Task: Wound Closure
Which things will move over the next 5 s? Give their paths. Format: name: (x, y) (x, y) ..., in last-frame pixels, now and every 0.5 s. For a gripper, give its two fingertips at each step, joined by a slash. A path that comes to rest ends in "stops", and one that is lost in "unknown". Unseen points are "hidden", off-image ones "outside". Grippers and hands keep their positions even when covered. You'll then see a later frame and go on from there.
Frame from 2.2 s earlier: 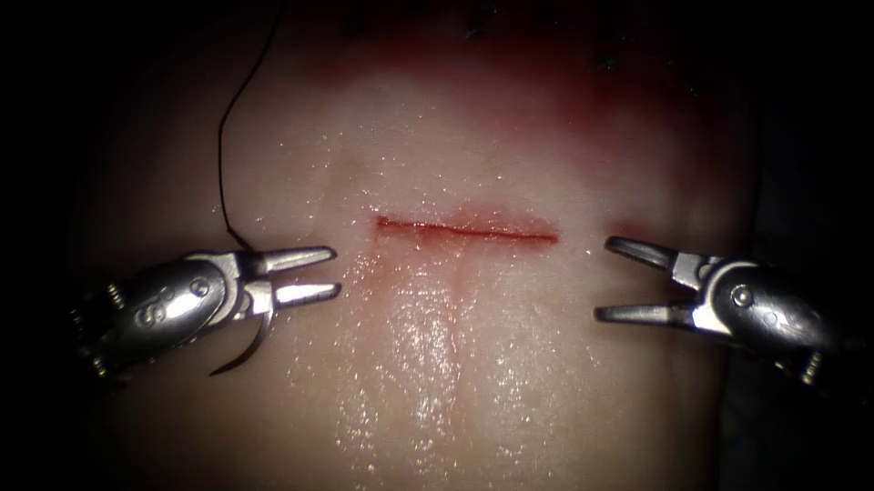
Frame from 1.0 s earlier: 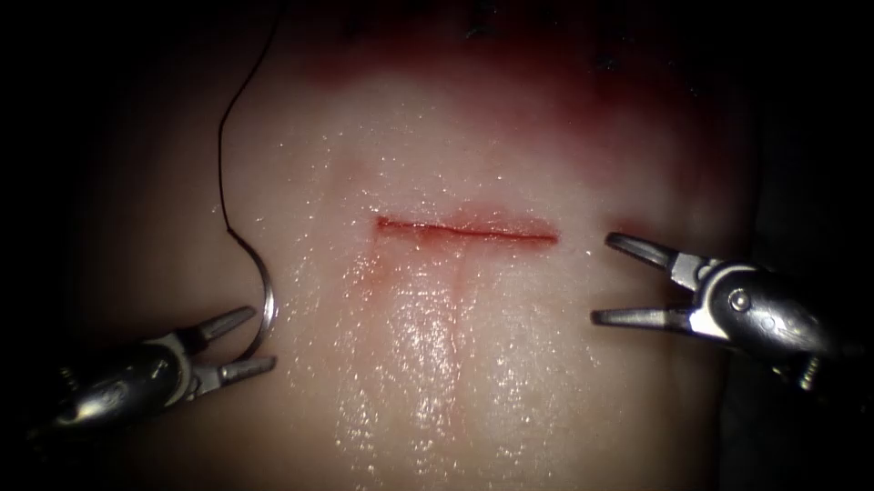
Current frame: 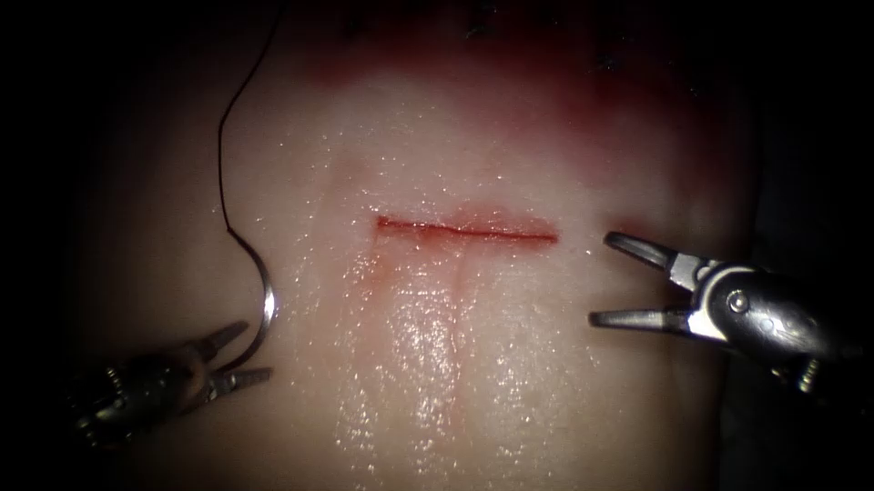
curved suture needle: (255, 303) (297, 271) (339, 238) (412, 228) (455, 247) (465, 253) (469, 255) (486, 266) (495, 307) (489, 349) (482, 374)
black suture thread: (234, 112) (278, 95) (322, 78) (410, 72) (479, 89) (509, 87) (530, 80) (557, 98) (584, 133) (606, 168) (621, 196)
left gripper: (247, 325)/(272, 372) (285, 306)/(302, 342) (323, 287)/(331, 312) (386, 271)/(393, 291) (420, 280)/(424, 298) (419, 275)/(430, 311) (412, 266)/(431, 325) (421, 264)/(439, 334) (430, 273)/(440, 345) (437, 288)/(439, 358) (443, 321)/(442, 367)
right gripper: (605, 239)/(590, 319) (598, 229)/(574, 310) (590, 220)/(559, 302) (543, 203)/(505, 281) (484, 199)/(444, 278) (463, 219)/(435, 280) (448, 246)/(437, 285) (440, 264)/(439, 295) (435, 296)/(441, 329) (428, 322)/(443, 355) (424, 333)/(444, 366)

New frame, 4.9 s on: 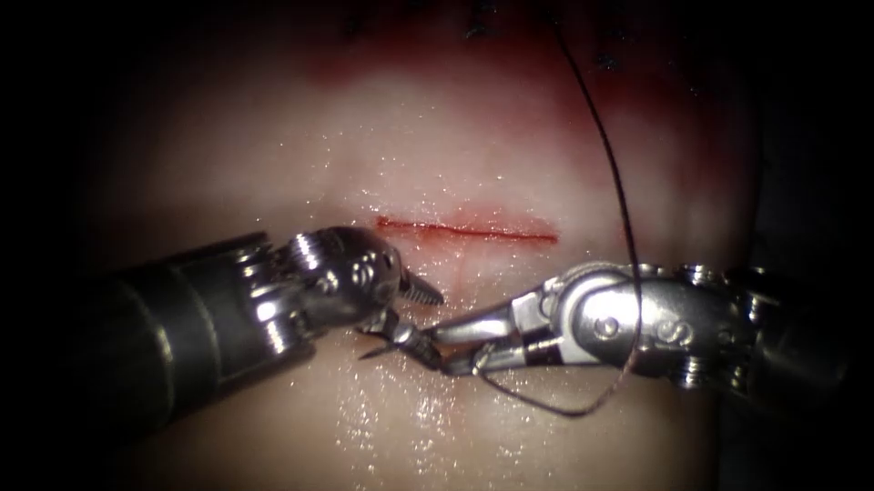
curved suture needle: (482, 374) (474, 351) (450, 289) (421, 213) (423, 236) (433, 247) (434, 247) (436, 247) (457, 234) (459, 207) (455, 176)
black suture thread: (621, 195) (630, 185) (562, 146) (441, 93) (467, 98) (492, 116) (500, 118) (508, 120) (560, 117) (552, 104) (529, 89)
left gripper: (444, 301)/(442, 367) (447, 328)/(446, 352) (452, 286)/(453, 306) (456, 229)/(460, 245) (463, 245)/(468, 254) (466, 254)/(472, 263) (466, 255)/(472, 265) (466, 256)/(472, 267) (454, 255)/(483, 291) (440, 253)/(468, 298) (425, 250)/(448, 301)
right gripper: (422, 334)/(444, 366) (424, 305)/(435, 380) (458, 236)/(441, 335) (515, 151)/(462, 243) (479, 131)/(426, 220) (456, 127)/(408, 218) (439, 152)/(409, 215) (422, 177)/(410, 211) (439, 169)/(428, 201) (440, 144)/(431, 173) (437, 113)/(430, 140)

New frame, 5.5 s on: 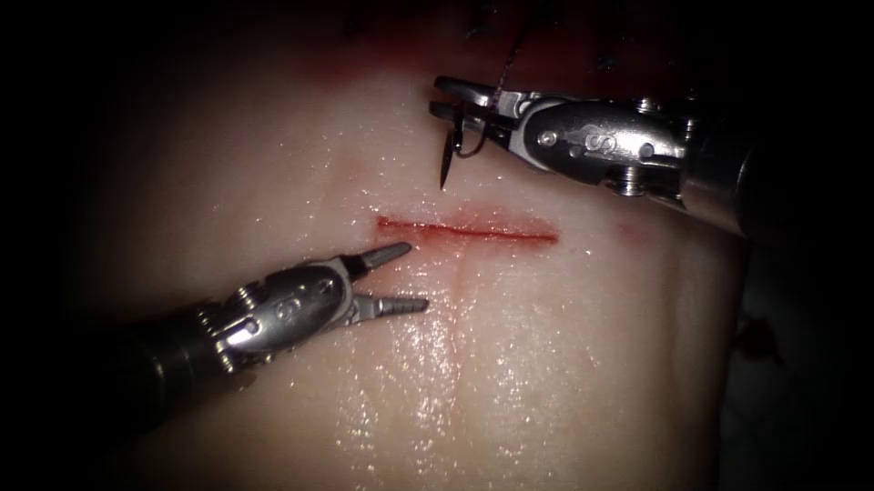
curved suture needle: (452, 145) (444, 154) (435, 163) (426, 180) (415, 207) (407, 229) (422, 239) (422, 245) (422, 253) (429, 249) (441, 236)
black suture thread: (505, 74) (507, 74) (508, 75) (509, 83) (507, 102) (507, 120) (537, 135) (553, 142) (567, 148) (570, 145) (571, 139)
left gripper: (410, 247)/(427, 304) (411, 264)/(426, 314) (412, 280)/(424, 324) (412, 291)/(423, 330) (410, 292)/(421, 331) (407, 292)/(418, 330) (404, 291)/(415, 329) (403, 292)/(414, 329) (401, 293)/(411, 329) (411, 286)/(422, 320) (429, 274)/(440, 307)
right gripper: (434, 83)/(429, 106) (424, 96)/(419, 118) (414, 108)/(410, 131) (407, 124)/(403, 146) (405, 146)/(401, 165) (403, 164)/(397, 183) (410, 179)/(404, 196) (410, 190)/(403, 207) (409, 200)/(402, 218) (413, 197)/(407, 215) (423, 184)/(417, 204)

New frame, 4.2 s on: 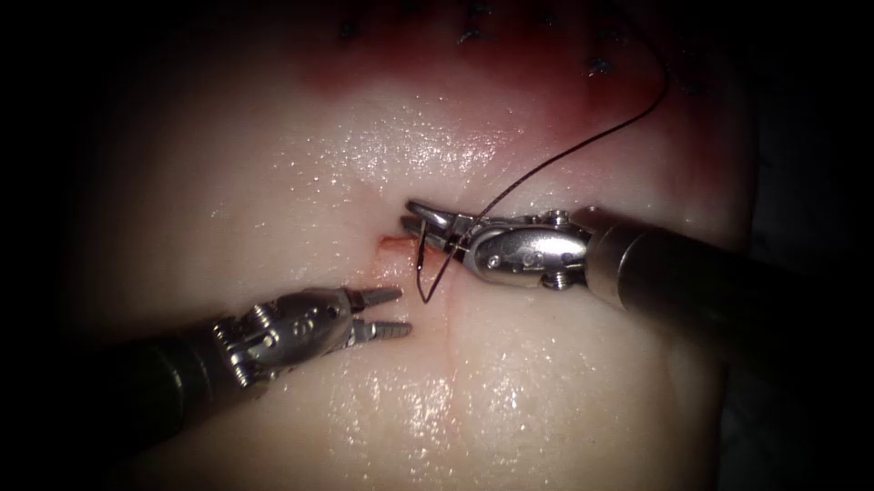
curved suture needle: (422, 256) (434, 244) (444, 224) (443, 181) (435, 156) (433, 154) (427, 164) (419, 181) (416, 219) (422, 222) (429, 214)
black suture thread: (569, 149) (570, 143) (563, 130) (523, 85) (467, 59) (450, 52) (439, 45) (427, 49) (410, 70) (421, 71) (436, 67)
left gripper: (400, 293)/(411, 329) (418, 281)/(429, 315) (432, 273)/(443, 306) (428, 282)/(439, 314) (427, 286)/(437, 318) (428, 290)/(438, 322) (428, 292)/(438, 326) (427, 295)/(437, 327) (422, 296)/(432, 328) stops
right gripper: (407, 205)/(402, 221) (417, 192)/(411, 210) (425, 175)/(419, 196) (423, 146)/(417, 166) (416, 121)/(410, 140) (415, 113)/(409, 129) (408, 119)/(403, 132) (396, 138)/(391, 150) (388, 181)/(383, 193) (399, 168)/(391, 193) (411, 139)/(400, 181)

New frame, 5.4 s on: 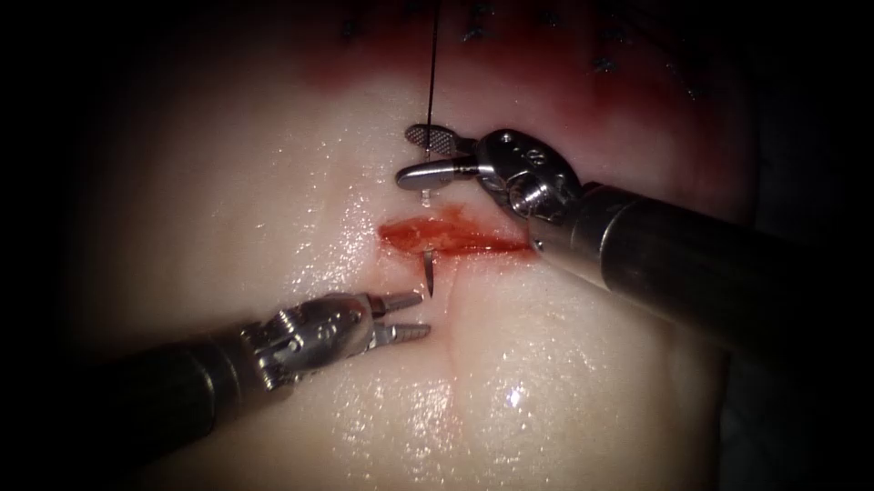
curved suture needle: (429, 214) (427, 209) (421, 235) (419, 242) (420, 236) (424, 233) (425, 231) (424, 230) (422, 231) (423, 238) (423, 245)
black suture thread: (433, 67) (453, 63) (454, 73) (448, 74) stops
left gripper: (421, 297)/(430, 330) (419, 300)/(427, 331) (417, 300)/(425, 331) (406, 301)/(414, 332) (389, 297)/(395, 329) (407, 271)/(411, 310) (427, 265)/(428, 312) (436, 267)/(434, 317) (446, 255)/(445, 304) (446, 261)/(446, 299) (445, 267)/(446, 294)
right gripper: (406, 132)/(396, 179) (406, 142)/(403, 158) (399, 169)/(396, 187) (405, 169)/(397, 202) (448, 135)/(435, 181) (494, 125)/(481, 173) (508, 133)/(495, 181) (508, 137)/(495, 185) (508, 141)/(496, 189) stops

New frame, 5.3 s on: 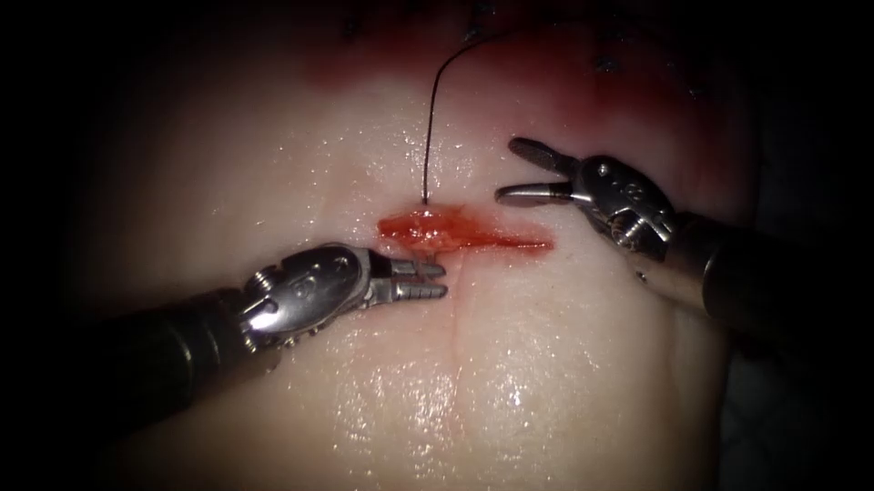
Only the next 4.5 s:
curved suture needle: (423, 250) (427, 313) (430, 251) (437, 151) (459, 170) (474, 211) (478, 212) (482, 214) (479, 196) (486, 195)
black suture thread: (445, 72) (459, 108) (503, 123) (500, 130) stops
left gripper: (445, 270)/(447, 291) (449, 326)/(450, 345) (444, 291)/(443, 318) (453, 202)/(452, 233) (473, 229)/(471, 254) (485, 273)/(482, 293) (489, 273)/(486, 292) (494, 273)/(490, 291) (494, 243)/(494, 295) (391, 205)/(406, 271)
right gripper: (509, 143)/(496, 196) (505, 151)/(493, 201) (502, 163)/(492, 210) (500, 167)/(492, 211) (513, 158)/(500, 202) (510, 160)/(496, 196) (492, 173)/(481, 198) (473, 187)/(465, 200) (459, 172)/(453, 179) (466, 158)/(462, 166)

